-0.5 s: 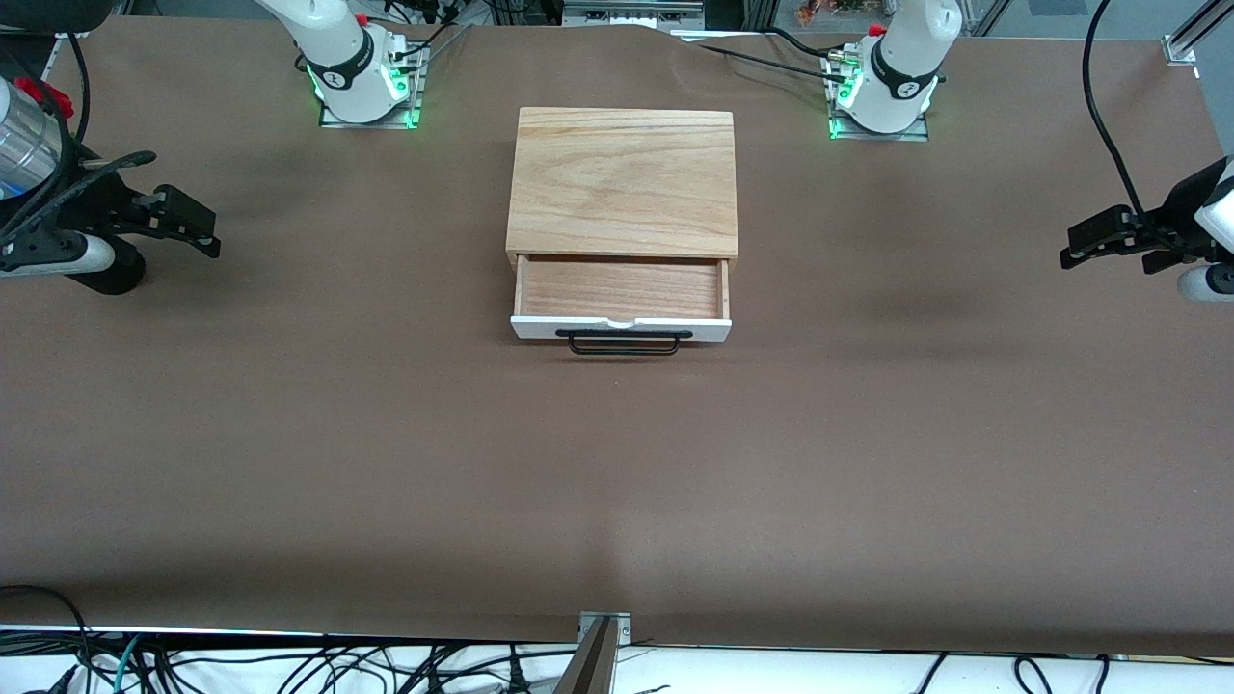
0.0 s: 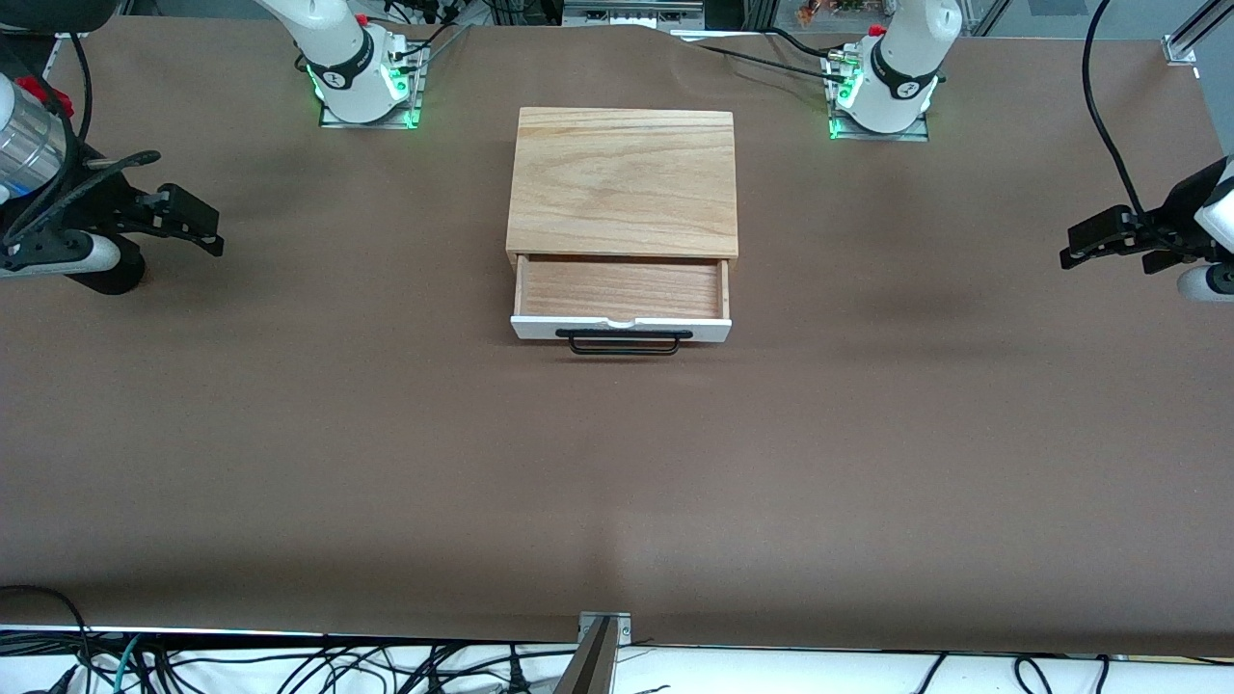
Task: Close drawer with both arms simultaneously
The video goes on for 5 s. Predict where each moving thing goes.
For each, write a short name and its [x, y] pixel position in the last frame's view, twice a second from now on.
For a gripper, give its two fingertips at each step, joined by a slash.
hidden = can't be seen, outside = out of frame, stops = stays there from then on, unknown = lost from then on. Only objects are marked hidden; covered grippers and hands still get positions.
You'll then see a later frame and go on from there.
robot's left gripper: [1063, 262]/[1140, 265] [1062, 262]/[1140, 265] [1062, 263]/[1139, 266] [1060, 263]/[1137, 266] [1058, 264]/[1135, 267] [1057, 264]/[1134, 267] [1038, 269]/[1114, 274] [917, 316]/[983, 328] [799, 381]/[858, 388] [733, 383]/[786, 390] [691, 358]/[745, 364]
robot's right gripper: [141, 256]/[218, 250] [143, 256]/[220, 249] [144, 256]/[222, 249] [147, 256]/[224, 249] [150, 256]/[227, 248] [153, 256]/[229, 248] [247, 280]/[311, 267] [308, 328]/[365, 315] [438, 397]/[487, 383] [500, 389]/[549, 381] [507, 374]/[556, 366]

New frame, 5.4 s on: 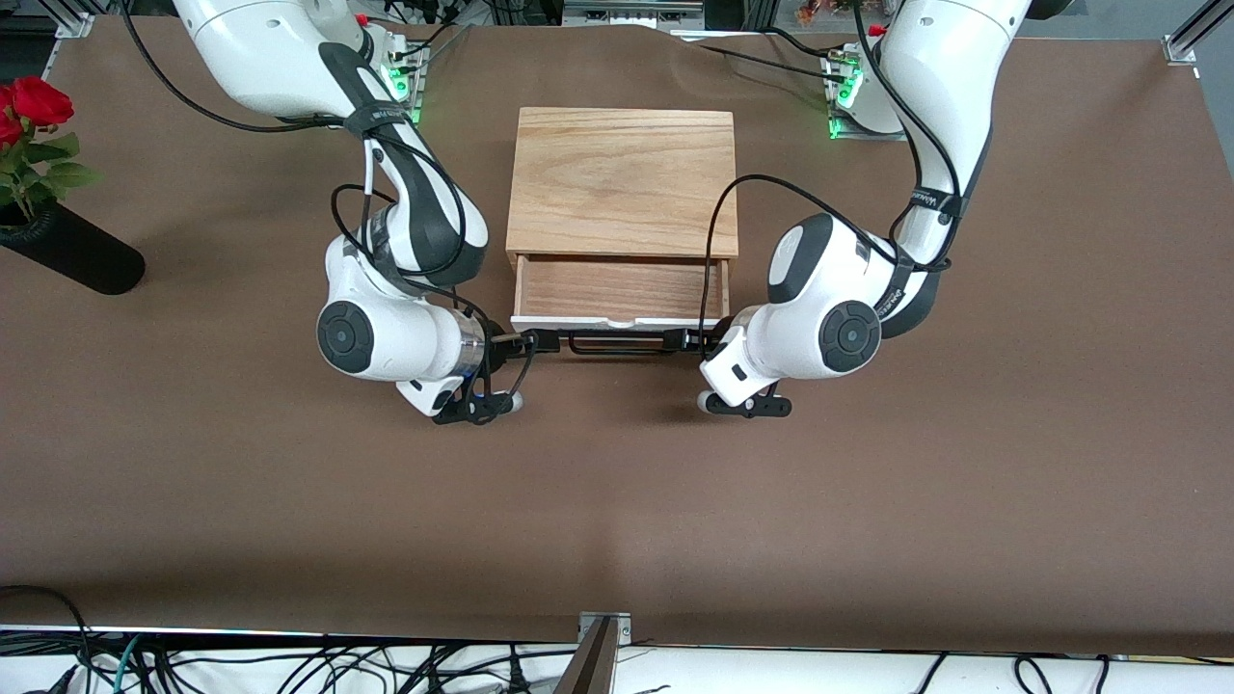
white-front wooden drawer: [621, 270] [621, 269] [621, 266] [621, 245] [621, 221] [621, 210] stops
robot's left gripper: [670, 341]/[722, 346] [673, 330]/[725, 335] [673, 328]/[724, 333] [669, 308]/[721, 315] [663, 273]/[714, 283] [663, 259]/[713, 270] [663, 258]/[714, 270] [656, 266]/[709, 279] [732, 331]/[792, 338] [899, 380]/[962, 376] [1085, 313]/[1158, 305]
robot's right gripper: [505, 356]/[554, 346] [504, 351]/[554, 341] [516, 339]/[566, 330] [528, 321]/[577, 316] [528, 286]/[577, 281] [527, 273]/[576, 269] [504, 287]/[554, 283] [386, 362]/[441, 363] [282, 331]/[344, 331] [173, 240]/[247, 240] [137, 247]/[211, 244]

